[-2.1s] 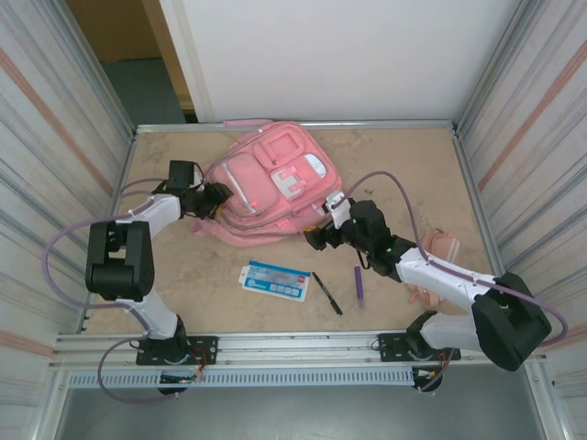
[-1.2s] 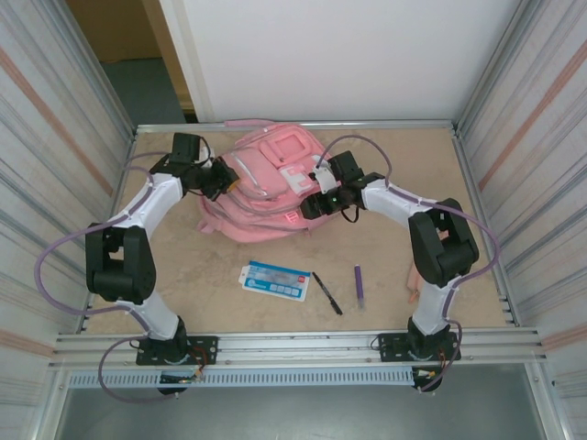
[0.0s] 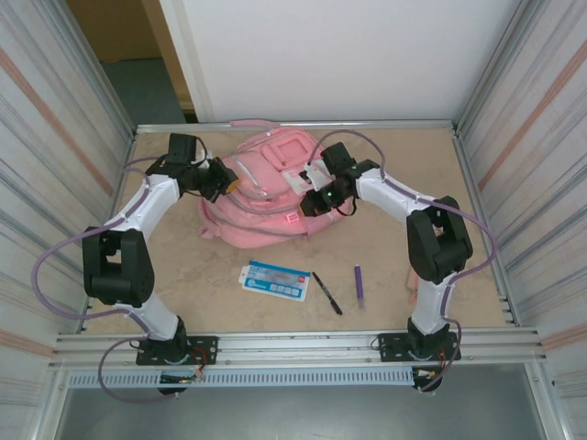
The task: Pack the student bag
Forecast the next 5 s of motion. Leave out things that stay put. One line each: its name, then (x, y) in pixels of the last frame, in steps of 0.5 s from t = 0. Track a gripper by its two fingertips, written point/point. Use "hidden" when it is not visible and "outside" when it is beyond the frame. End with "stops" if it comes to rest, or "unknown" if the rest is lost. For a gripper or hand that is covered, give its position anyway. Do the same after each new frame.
pink backpack: (273, 188) (275, 188) (279, 188) (281, 188) (282, 188) (282, 189) (281, 190) (281, 190) (282, 191) (285, 193) (289, 196)
robot's left gripper: (240, 180)/(241, 180) (242, 180)/(242, 180) (248, 181)/(249, 181) (249, 184)/(249, 184) (249, 186)/(250, 186) (249, 186)/(249, 185) (247, 187)/(248, 186) (248, 189)/(248, 189) (250, 188)/(250, 188) (251, 189)/(251, 189) (256, 200)/(256, 199)
robot's right gripper: (300, 212)/(300, 212) (277, 219)/(279, 219) (241, 226)/(245, 225) (266, 230)/(275, 228) (279, 230)/(283, 229) (266, 228)/(266, 228) (248, 232)/(250, 232) (241, 232)/(243, 232) (236, 226)/(238, 226) (233, 225)/(238, 226) (250, 232)/(259, 228)

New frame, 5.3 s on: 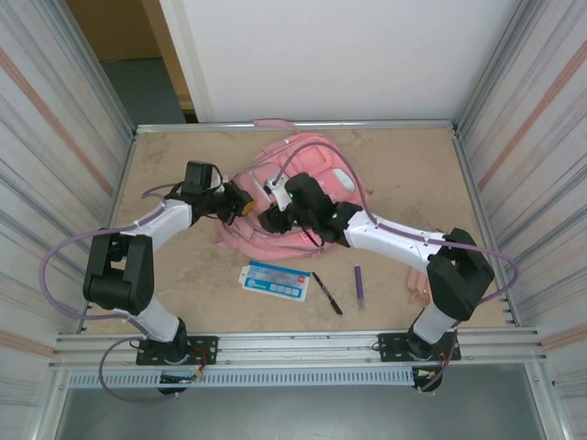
pink backpack: (291, 197) (294, 200) (298, 201) (303, 199) (307, 197) (307, 198) (307, 199) (307, 202) (307, 204) (288, 197) (274, 196)
robot's left gripper: (258, 202)/(258, 202) (263, 204)/(263, 204) (259, 202)/(260, 201) (254, 210)/(260, 202) (267, 230)/(278, 233) (264, 223)/(274, 228) (269, 224)/(273, 225) (269, 223)/(269, 223) (264, 216)/(264, 216) (269, 217)/(270, 217) (279, 219)/(279, 219)
robot's right gripper: (260, 215)/(270, 206) (262, 222)/(277, 208) (263, 218)/(274, 206) (277, 204)/(279, 203) (281, 203)/(282, 202) (279, 206)/(281, 205) (279, 206)/(280, 206) (283, 209)/(284, 208) (287, 215)/(288, 213) (288, 196)/(289, 192) (295, 225)/(299, 210)

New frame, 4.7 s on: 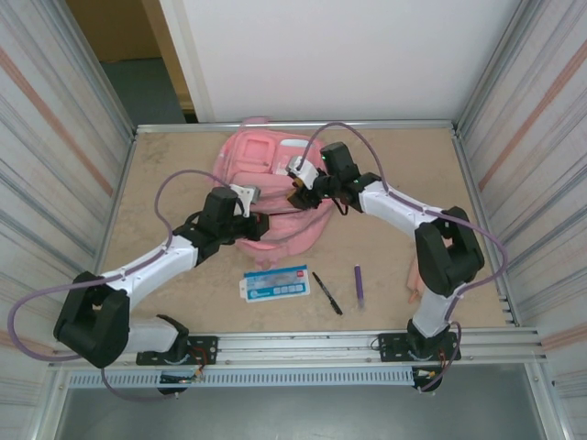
pink backpack: (274, 193) (274, 197) (269, 196) (268, 196) (269, 197) (271, 198) (271, 199) (271, 199) (277, 199) (286, 199) (294, 199)
robot's left gripper: (272, 219)/(272, 219) (280, 221)/(280, 221) (282, 220)/(282, 220) (286, 221)/(286, 221) (291, 219)/(291, 219) (292, 220)/(292, 220) (292, 221)/(292, 221) (292, 221)/(292, 221) (269, 214)/(269, 214) (265, 222)/(265, 222) (283, 226)/(283, 226)
robot's right gripper: (287, 196)/(293, 185) (292, 225)/(295, 210) (284, 221)/(286, 206) (284, 220)/(287, 205) (290, 224)/(296, 201) (291, 221)/(295, 204) (291, 222)/(295, 204) (288, 218)/(291, 203) (294, 208)/(295, 206) (304, 226)/(305, 211) (286, 228)/(287, 219)

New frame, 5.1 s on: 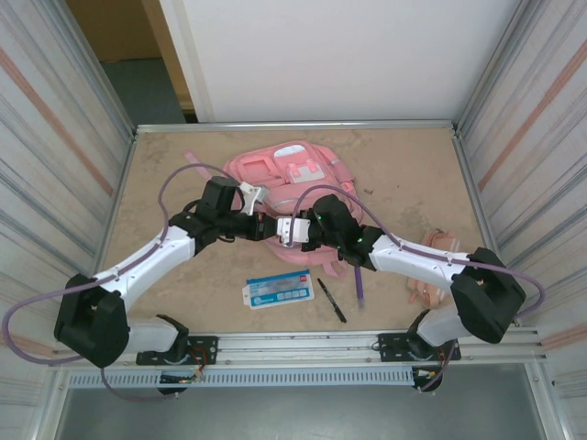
pink backpack: (296, 199) (291, 201) (285, 203) stops
peach striped pencil case: (434, 268) (434, 268) (434, 268) (434, 268) (434, 268) (426, 260) (404, 241) (402, 240) (399, 238) (389, 222) (379, 206)
robot's left gripper: (281, 226)/(282, 226) (249, 214)/(249, 214) (231, 204)/(235, 202) (223, 207)/(231, 203) (259, 227)/(270, 230) (298, 223)/(308, 232) (321, 231)/(331, 237) (351, 226)/(361, 229) (349, 233)/(359, 235) (347, 235)/(358, 237) (348, 223)/(357, 224)
robot's right gripper: (287, 224)/(287, 221) (296, 226)/(296, 224) (298, 234)/(302, 217) (346, 198)/(379, 193) (406, 218)/(433, 240) (444, 258)/(459, 288) (419, 254)/(419, 254) (402, 235)/(415, 249) (381, 231)/(395, 243) (381, 237)/(382, 238) (373, 212)/(373, 212)

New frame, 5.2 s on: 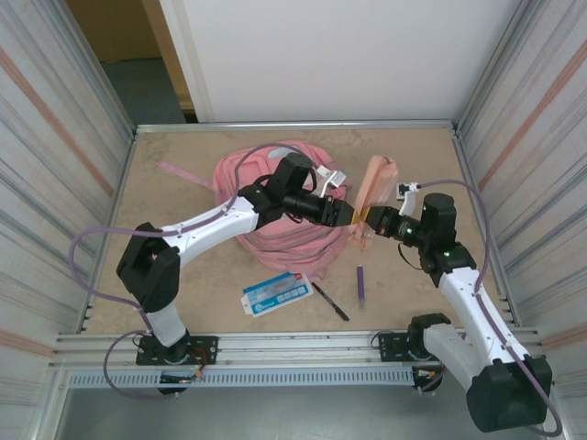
peach striped pencil case: (374, 199) (364, 191) (355, 185) (342, 178) (320, 183) (297, 187) (289, 192) (295, 190) (332, 175) (356, 180) (360, 188)
robot's left gripper: (352, 219)/(360, 220) (347, 222)/(349, 222) (334, 220)/(341, 222) (333, 219)/(333, 219) (308, 214)/(308, 214) (300, 207)/(300, 207) (304, 198)/(304, 198) (310, 203)/(310, 203) (276, 224)/(286, 218) (281, 217)/(301, 243) (294, 219)/(294, 220)
robot's right gripper: (362, 211)/(362, 211) (350, 211)/(350, 211) (343, 211)/(343, 211) (338, 210)/(339, 209) (342, 208)/(361, 205) (326, 212)/(344, 227) (306, 196)/(319, 218) (312, 188)/(313, 190) (339, 176)/(340, 178) (374, 182)/(375, 184) (374, 189)/(375, 190)

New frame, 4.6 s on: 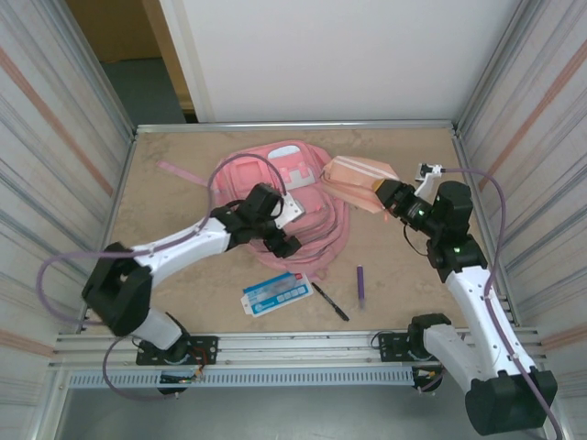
peach striped pencil case: (360, 182) (360, 190) (374, 214) (317, 225) (278, 196) (284, 196) (288, 201) (288, 203) (285, 197) (285, 186) hidden
blue and white stationery pack: (277, 292) (277, 292) (270, 299) stops
robot's left gripper: (280, 216)/(299, 242) (296, 217)/(296, 218) (268, 176)/(268, 176) (276, 175)/(276, 176) stops
robot's right gripper: (374, 184)/(375, 185) (373, 190)/(375, 192) (384, 214)/(385, 215) (337, 223)/(339, 224) (292, 197)/(293, 198) (301, 193)/(312, 199) (305, 209)/(322, 209) (296, 223)/(310, 221) (303, 226)/(308, 225) (315, 192)/(318, 192) (298, 180)/(298, 180)

